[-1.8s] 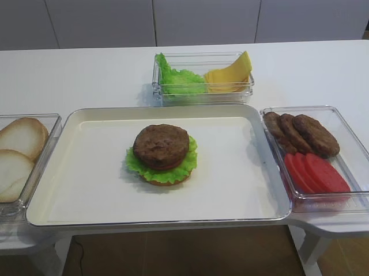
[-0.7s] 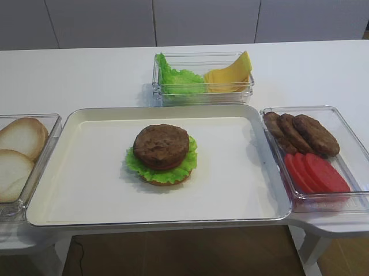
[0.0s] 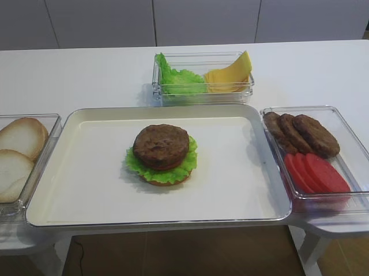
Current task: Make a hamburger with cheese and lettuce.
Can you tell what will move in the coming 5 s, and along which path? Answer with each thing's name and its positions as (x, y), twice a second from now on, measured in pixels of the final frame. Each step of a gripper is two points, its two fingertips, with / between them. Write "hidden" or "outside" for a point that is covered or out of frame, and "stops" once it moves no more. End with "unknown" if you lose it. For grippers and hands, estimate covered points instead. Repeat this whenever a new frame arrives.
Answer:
yellow cheese slice: (233, 71) (233, 71) (233, 71) (233, 71) (233, 71) (233, 71) (233, 71) (233, 71) (233, 71) (234, 71) (239, 63)
robot's right gripper: outside outside (338, 11)/(364, 19) (278, 21)/(297, 28) (251, 38)/(266, 46) (245, 49)/(257, 56) (245, 53)/(254, 58) (246, 54)/(252, 58) (247, 56)/(250, 57) (245, 54)/(246, 55) (246, 43)/(247, 44)

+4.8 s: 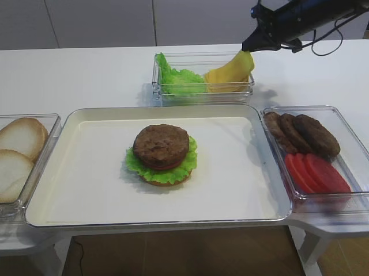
yellow cheese slice: (236, 69) (243, 55) (240, 49) (229, 51) (219, 53) (177, 104) (146, 142) (152, 143) (158, 144) stops
robot's right gripper: (245, 49)/(246, 50) (246, 36)/(247, 37) (251, 5)/(252, 6) outside (214, 9)/(215, 10) (151, 69)/(153, 69) (126, 107)/(127, 107) (139, 110)/(141, 109) (148, 108)/(149, 107) (149, 110)/(150, 109) (153, 114)/(154, 114)

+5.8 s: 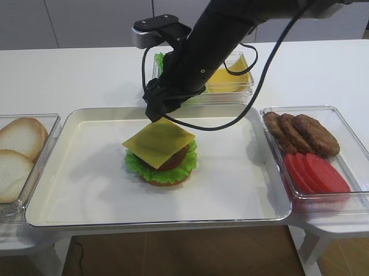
robot's right gripper: (150, 118)/(166, 108) (181, 106)/(202, 93) (274, 75)/(299, 71) (348, 99)/outside outside outside outside stops

